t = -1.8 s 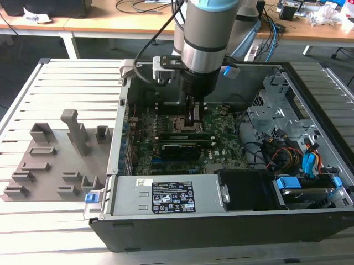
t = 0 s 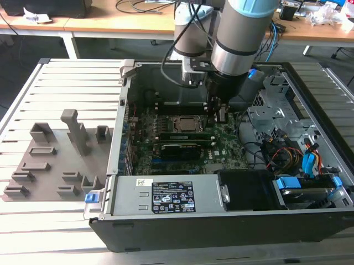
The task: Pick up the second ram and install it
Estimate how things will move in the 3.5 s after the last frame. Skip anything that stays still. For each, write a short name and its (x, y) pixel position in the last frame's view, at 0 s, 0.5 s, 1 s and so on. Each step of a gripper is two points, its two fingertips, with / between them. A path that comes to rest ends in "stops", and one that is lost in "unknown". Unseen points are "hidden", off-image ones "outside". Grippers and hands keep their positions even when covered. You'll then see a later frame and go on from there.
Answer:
gripper: (208, 130)/(208, 130) (208, 135)/(208, 135) (208, 137)/(208, 137) (199, 136)/(199, 136) (183, 137)/(183, 137) (176, 138)/(176, 138) (183, 136)/(183, 136) (192, 134)/(192, 134)

